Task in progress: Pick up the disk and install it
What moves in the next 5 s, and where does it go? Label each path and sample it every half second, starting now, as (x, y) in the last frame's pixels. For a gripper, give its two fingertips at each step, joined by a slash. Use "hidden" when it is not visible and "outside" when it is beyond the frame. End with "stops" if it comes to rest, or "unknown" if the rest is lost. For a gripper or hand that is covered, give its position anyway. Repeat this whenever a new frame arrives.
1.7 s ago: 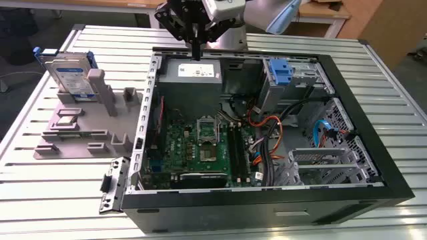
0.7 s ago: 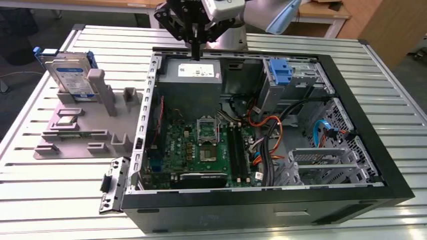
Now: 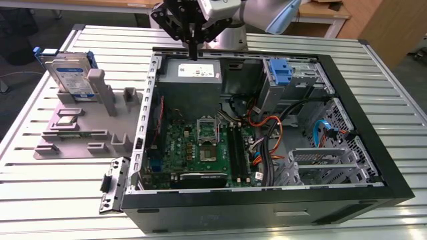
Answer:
gripper: (197, 61)/(197, 61) (194, 61)/(194, 61) (193, 61)/(192, 60) (193, 61)/(192, 61) (192, 61)/(191, 61) (189, 60)/(188, 60) (185, 60)/(185, 60) (182, 60)/(181, 60) stops

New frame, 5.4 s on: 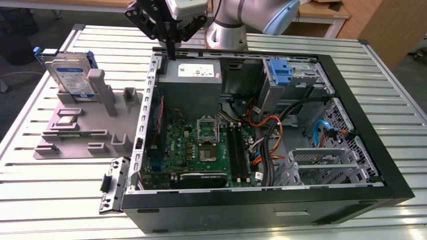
gripper: (177, 60)/(176, 60) (172, 60)/(171, 60) (164, 60)/(163, 60) (156, 60)/(156, 60) (146, 61)/(146, 60) (137, 61)/(136, 61) (126, 61)/(126, 61) (124, 61)/(124, 61) stops

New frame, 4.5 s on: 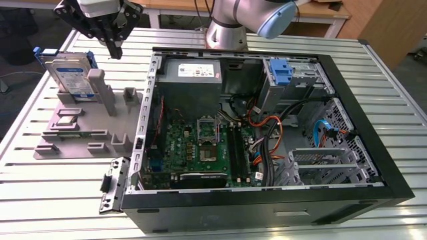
gripper: (122, 61)/(122, 61) (122, 61)/(122, 61) (121, 61)/(121, 61) (117, 61)/(117, 61) (113, 61)/(112, 61) (111, 61)/(111, 61) (111, 61)/(111, 61) (109, 61)/(108, 61) stops

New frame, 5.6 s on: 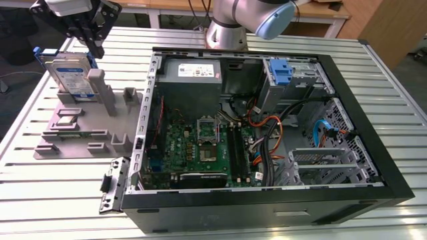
gripper: (104, 60)/(104, 60) (96, 61)/(96, 61) (87, 61)/(87, 61) (83, 61)/(83, 61) stops

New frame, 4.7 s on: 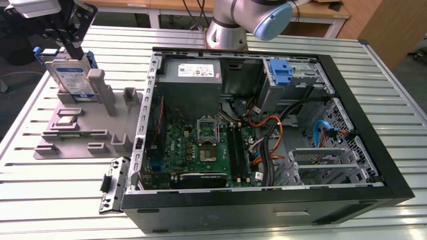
gripper: (84, 62)/(83, 62) (82, 62)/(82, 62) (80, 63)/(80, 63) (78, 63)/(78, 63) (78, 63)/(78, 63) (78, 63)/(78, 63) (79, 65)/(79, 65) (79, 67)/(78, 67) (75, 67)/(74, 67) stops

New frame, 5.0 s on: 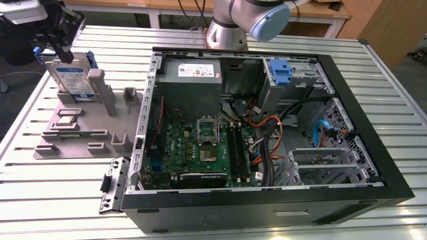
gripper: (73, 66)/(73, 66) (75, 63)/(74, 63) (76, 60)/(76, 60) (77, 60)/(76, 60) (77, 60)/(76, 60) (77, 59)/(76, 59) (76, 57)/(75, 57) (71, 56)/(70, 56) (67, 55)/(67, 55) stops

